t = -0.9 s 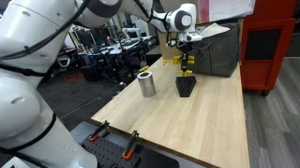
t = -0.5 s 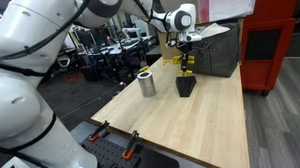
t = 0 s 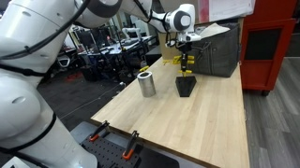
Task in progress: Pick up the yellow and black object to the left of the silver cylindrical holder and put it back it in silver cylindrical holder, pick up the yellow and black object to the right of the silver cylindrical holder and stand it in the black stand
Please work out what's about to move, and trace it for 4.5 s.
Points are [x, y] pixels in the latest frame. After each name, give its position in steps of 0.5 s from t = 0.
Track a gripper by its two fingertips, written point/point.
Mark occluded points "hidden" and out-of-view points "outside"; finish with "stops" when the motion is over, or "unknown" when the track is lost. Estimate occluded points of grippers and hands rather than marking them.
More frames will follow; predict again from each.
gripper: [184, 71]/[184, 71] [184, 74]/[184, 73] [184, 75]/[184, 74] [187, 74]/[188, 71] [195, 67]/[196, 62] [199, 59]/[200, 55] [193, 51]/[190, 48] [180, 48]/[173, 46] [181, 44]/[169, 47] [185, 36]/[170, 40]

